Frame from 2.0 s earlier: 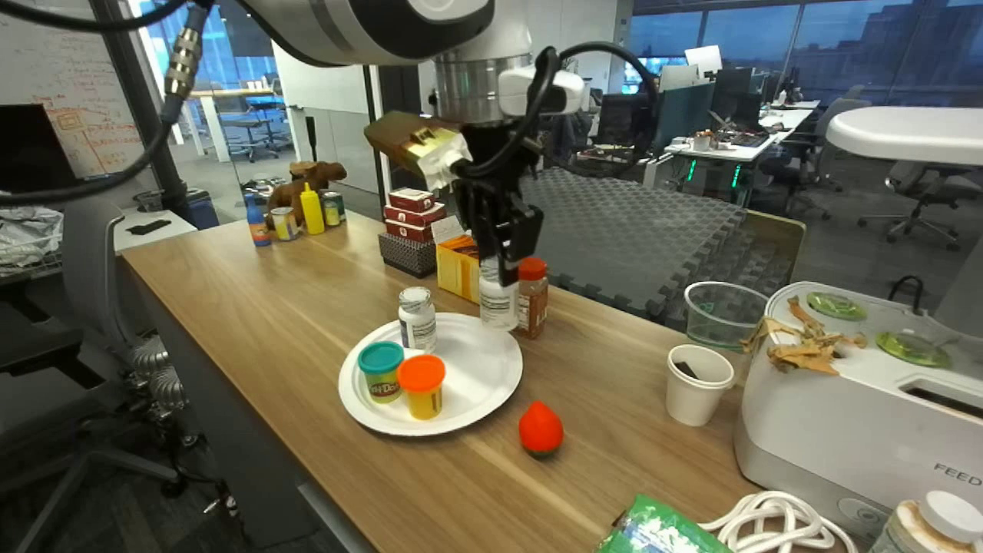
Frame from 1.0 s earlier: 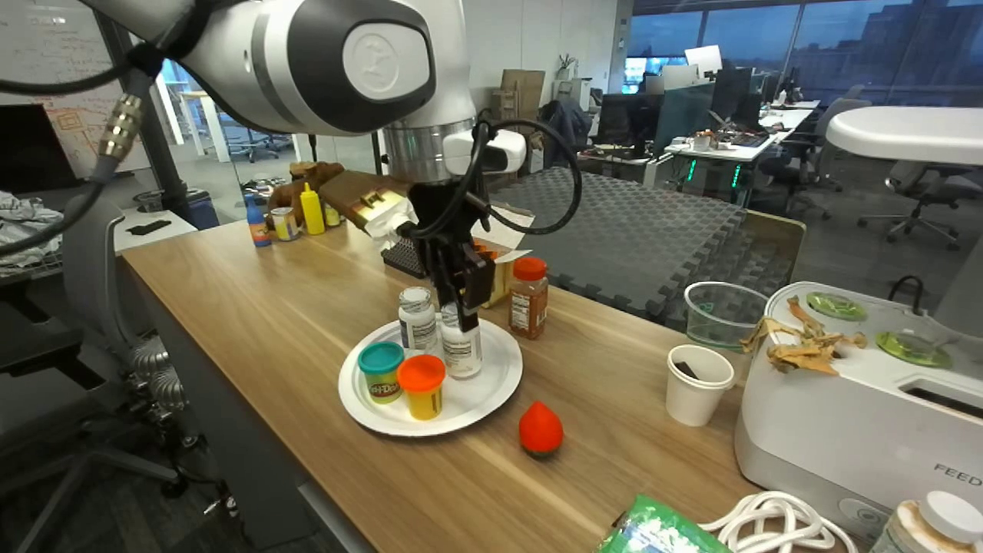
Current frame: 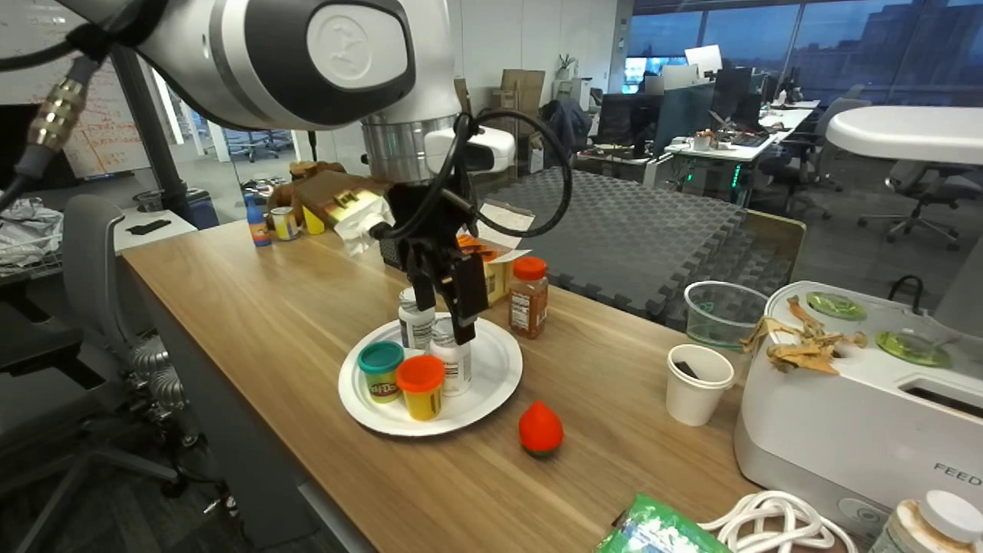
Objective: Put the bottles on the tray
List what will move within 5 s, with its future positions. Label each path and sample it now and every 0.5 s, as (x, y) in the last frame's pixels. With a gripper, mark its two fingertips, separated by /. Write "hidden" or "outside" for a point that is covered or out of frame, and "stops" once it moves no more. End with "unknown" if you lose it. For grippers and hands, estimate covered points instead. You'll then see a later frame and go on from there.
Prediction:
spice jar with red lid: (528, 298) (528, 298) (528, 298) (528, 298) (528, 298) (529, 294) (531, 286) (526, 272) (501, 266) (476, 292) (457, 316)
gripper: (464, 341)/(429, 313) (484, 295)/(442, 270) (513, 298)/(467, 274) (552, 278)/(504, 259) (552, 276)/(505, 256) (541, 285)/(513, 272) (541, 285)/(517, 274) (542, 253)/(517, 244) (511, 246)/(489, 238) (485, 276)/(464, 265) (464, 304)/(444, 289)

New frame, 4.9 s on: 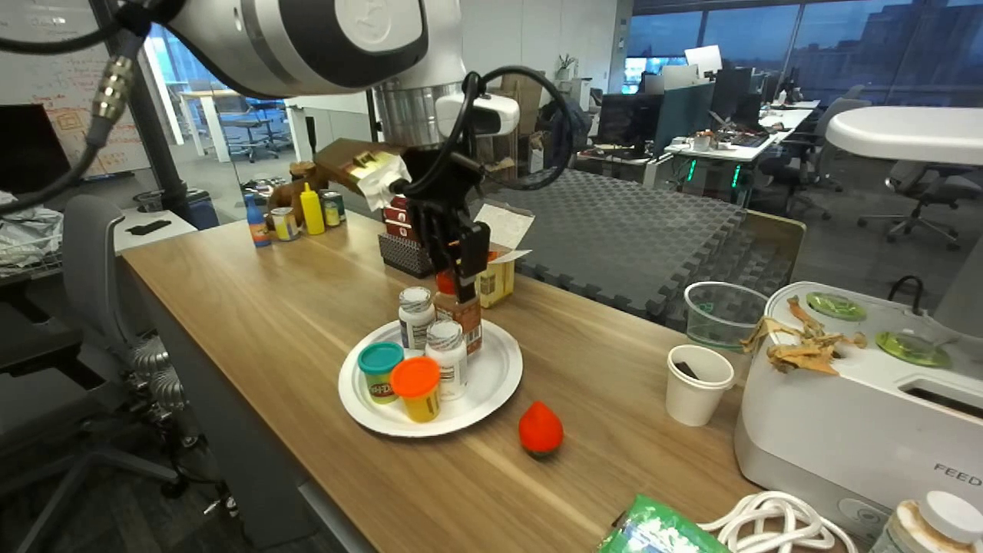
red toy strawberry: (541, 430) (541, 430) (541, 430) (541, 430) (541, 430) (541, 430) (541, 430) (541, 430) (541, 430) (534, 427) (534, 407)
gripper: (467, 300)/(446, 286) (464, 308)/(444, 293) (467, 309)/(437, 286) (481, 286)/(441, 258) (502, 331)/(459, 287) (509, 392)/(466, 333) (509, 457)/(468, 387) (545, 455)/(500, 389) (559, 457)/(514, 395) (546, 460)/(521, 423) (545, 442)/(522, 407)

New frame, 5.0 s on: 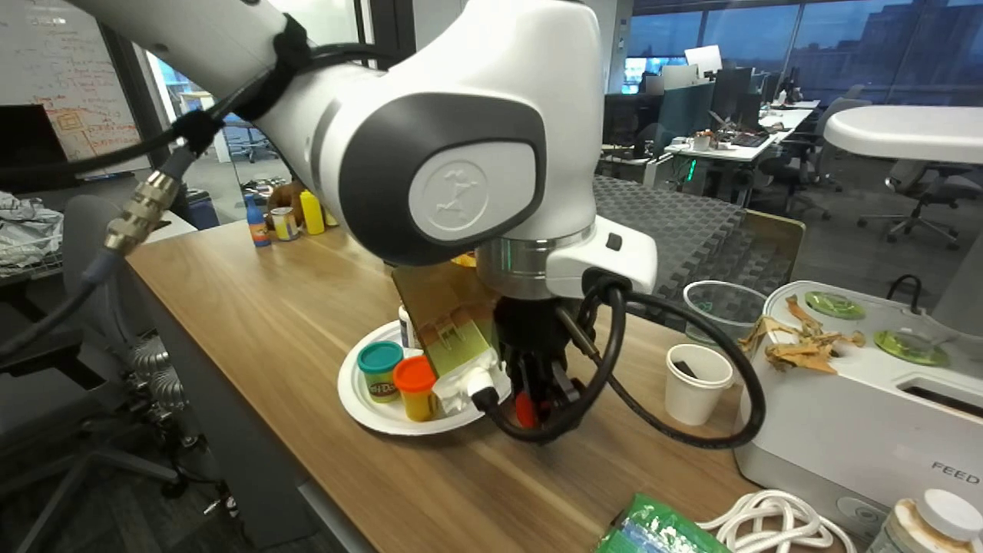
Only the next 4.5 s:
red toy strawberry: (534, 407) (443, 341) (352, 275) (374, 291) (400, 301) (415, 299) (419, 326) (419, 335) stops
gripper: (545, 442)/(522, 407) (470, 346)/(453, 319) (359, 300)/(348, 280) (375, 312)/(361, 292) (411, 325)/(394, 305) (428, 323)/(410, 303) (439, 317)/(406, 284) (441, 290)/(405, 258) (351, 264)/(319, 237) (168, 278)/(146, 242)

